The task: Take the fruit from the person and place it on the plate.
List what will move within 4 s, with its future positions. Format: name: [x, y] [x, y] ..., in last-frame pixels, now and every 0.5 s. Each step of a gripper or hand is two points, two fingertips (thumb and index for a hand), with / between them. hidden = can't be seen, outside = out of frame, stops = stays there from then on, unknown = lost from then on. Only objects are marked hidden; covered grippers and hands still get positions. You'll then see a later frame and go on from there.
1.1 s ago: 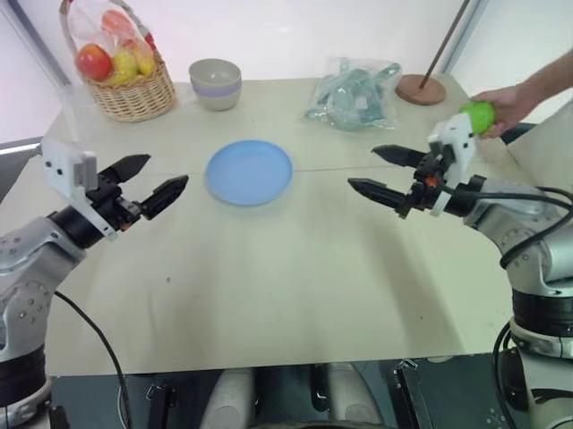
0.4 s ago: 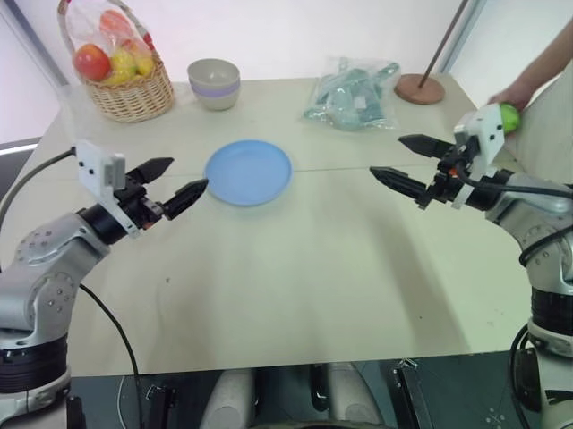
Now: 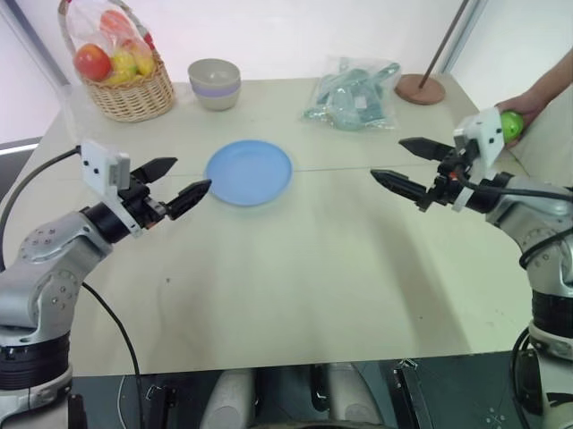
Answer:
green pear: [506, 127] [381, 50] [260, 41] [260, 56] [243, 55] [239, 58] [235, 58] [228, 87] [239, 151]
left gripper: [177, 159]/[211, 181] [173, 156]/[209, 175] [177, 142]/[212, 159] [202, 90]/[237, 99] [232, 80]/[266, 83] [241, 70]/[276, 73] [233, 69]/[263, 71] [225, 97]/[253, 102] [239, 156]/[256, 164]
right gripper: [398, 142]/[371, 171] [400, 142]/[371, 171] [399, 131]/[367, 158] [387, 133]/[356, 161] [388, 132]/[357, 159] [390, 134]/[357, 161] [390, 133]/[357, 161] [385, 135]/[353, 162] [364, 138]/[334, 165]
human hand: [492, 110]/[497, 116] [372, 28]/[355, 46] [255, 23]/[230, 35] [256, 40]/[232, 46] [238, 42]/[218, 36] [232, 46]/[215, 36] [268, 51]/[255, 44] [438, 99]/[432, 104] [498, 133]/[485, 133]

